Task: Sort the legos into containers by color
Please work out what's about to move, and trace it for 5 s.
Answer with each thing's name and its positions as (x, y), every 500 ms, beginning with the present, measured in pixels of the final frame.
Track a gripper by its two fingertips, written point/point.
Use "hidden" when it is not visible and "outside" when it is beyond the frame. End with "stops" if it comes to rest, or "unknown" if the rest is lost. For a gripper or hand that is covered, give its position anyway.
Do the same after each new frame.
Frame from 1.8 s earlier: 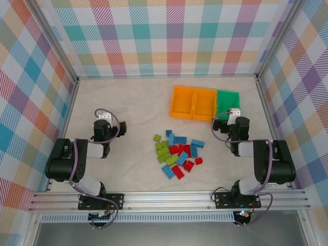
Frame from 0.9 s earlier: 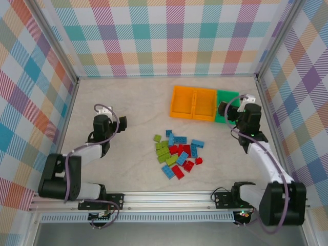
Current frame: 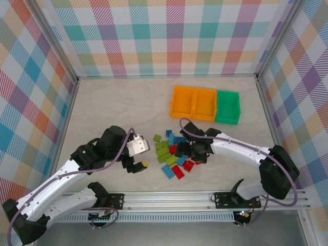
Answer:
blue lego brick: (182, 158) (183, 159) hidden (227, 107) (229, 108) stops
robot's left gripper: (140, 142)/(147, 163) (138, 144)/(144, 165) (143, 140)/(149, 161) (144, 126)/(159, 141) (136, 131)/(153, 132) (143, 139)/(156, 136) (150, 139)/(160, 138) (154, 137)/(159, 137) (168, 112)/(173, 112) (179, 100)/(188, 100) (169, 98)/(181, 99)
robot's right gripper: (179, 155)/(196, 159) (180, 158)/(186, 160) (187, 135)/(192, 137) (224, 102)/(229, 104) (223, 99)/(232, 103) (190, 121)/(202, 122) (178, 145)/(190, 146) (182, 146)/(195, 147) (188, 141)/(201, 143) (193, 140)/(206, 144) (194, 147)/(209, 150)

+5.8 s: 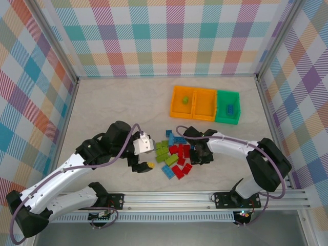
small green lego brick: (158, 146) (158, 146) (158, 146) (158, 146) (158, 146) (158, 146) hidden hidden hidden (185, 104) (186, 104)
robot's left gripper: (150, 142)/(153, 164) (153, 144)/(155, 166) (149, 137)/(155, 158) (148, 131)/(158, 149) (148, 130)/(165, 132) (146, 146)/(158, 142) (151, 148)/(160, 145) (150, 147)/(152, 146) (153, 135)/(156, 134) (177, 101)/(181, 100) (172, 99)/(180, 98)
robot's right gripper: (195, 162)/(201, 162) (197, 146)/(202, 146) (202, 109)/(208, 109) (202, 103)/(211, 104) (200, 130)/(214, 134) (187, 149)/(202, 152) (186, 149)/(201, 152) (186, 149)/(201, 152) (186, 147)/(202, 150) (190, 143)/(205, 147) (191, 142)/(207, 147)

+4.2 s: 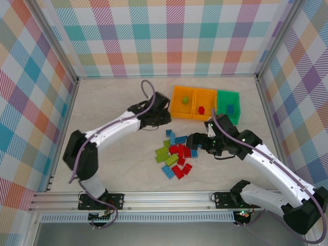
blue lego brick: (173, 139) (173, 139) (173, 139) (173, 139) (172, 139) (170, 139) hidden (110, 146) (110, 146) (118, 141) (160, 123)
robot's left gripper: (164, 118)/(167, 118) (177, 98)/(184, 97) (156, 96)/(164, 96) (128, 135)/(140, 154) (132, 142)/(141, 162) (135, 143)/(142, 165) (120, 128)/(137, 141) (97, 142)/(110, 131) (103, 156)/(111, 141) (106, 153)/(110, 146) (164, 113)/(169, 110)
robot's right gripper: (188, 144)/(204, 148) (191, 142)/(206, 147) (187, 143)/(204, 147) (167, 140)/(182, 141) (168, 137)/(177, 137) (173, 134)/(176, 134) (159, 126)/(170, 125) (147, 132)/(161, 130) (155, 133)/(172, 130) (158, 133)/(175, 130) (185, 125)/(204, 128)

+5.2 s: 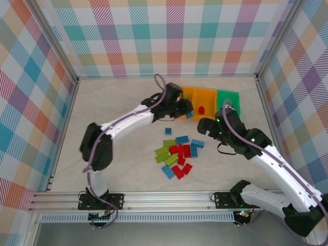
blue lego brick: (189, 112) (225, 110) (228, 114) stops
robot's left gripper: (186, 111)/(191, 108) (220, 104)/(225, 104) (217, 100)/(228, 99) (183, 90)/(194, 96) (129, 131)/(141, 153) (131, 139)/(139, 161) (132, 139)/(141, 160) (133, 139)/(142, 160) (135, 139)/(144, 161) (138, 139)/(146, 160) (139, 140)/(147, 162)
robot's right gripper: (202, 124)/(220, 130) (215, 133)/(232, 142) (216, 135)/(234, 144) (205, 137)/(223, 143) (180, 145)/(189, 147) (178, 150)/(184, 151) (176, 151)/(182, 151) (177, 151)/(180, 151) (186, 139)/(189, 139) (180, 145)/(187, 144) (179, 152)/(185, 150)

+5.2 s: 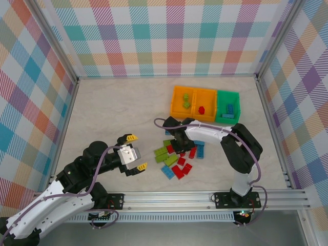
small red lego brick: (201, 110) hidden (209, 110) stops
red lego brick: (181, 150) hidden (202, 103) stops
green lego brick: (172, 159) (172, 159) (172, 159) (172, 159) (172, 159) (173, 156) (174, 150) (176, 142) (177, 128) (179, 115) (179, 107)
robot's left gripper: (139, 140)/(147, 162) (141, 141)/(149, 163) (139, 129)/(155, 142) (142, 142)/(158, 141) (161, 150)/(172, 153) (165, 157)/(173, 163) (170, 158)/(174, 161) (177, 124)/(182, 126) (180, 96)/(187, 97) (174, 98)/(182, 100) (151, 112)/(163, 126)
robot's right gripper: (180, 151)/(184, 150) (190, 124)/(193, 124) (201, 98)/(209, 99) (195, 124)/(207, 125) (196, 147)/(208, 147) (196, 148)/(208, 150) (195, 148)/(208, 151) (197, 142)/(210, 146) (195, 138)/(208, 142) (196, 137)/(209, 142) (197, 142)/(209, 145)

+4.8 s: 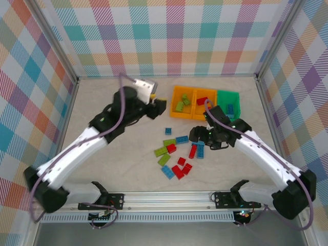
blue lego brick: (200, 152) (201, 151) (202, 150) (203, 149) hidden (224, 101) stops
robot's left gripper: (156, 96)/(166, 101) (153, 136)/(157, 158) (157, 145)/(156, 168) (159, 137)/(161, 160) (157, 134)/(161, 156) (158, 130)/(166, 147) (170, 128)/(182, 135) (185, 148)/(195, 151) (192, 151)/(195, 152) (203, 117)/(206, 118) (207, 101)/(212, 102)
robot's right gripper: (192, 138)/(207, 142) (199, 152)/(208, 154) (197, 153)/(203, 155) (206, 132)/(211, 133) (226, 103)/(231, 105) (222, 102)/(231, 107) (201, 129)/(216, 135) (211, 138)/(228, 147) (211, 140)/(229, 149) (214, 138)/(230, 147) (215, 138)/(231, 147)

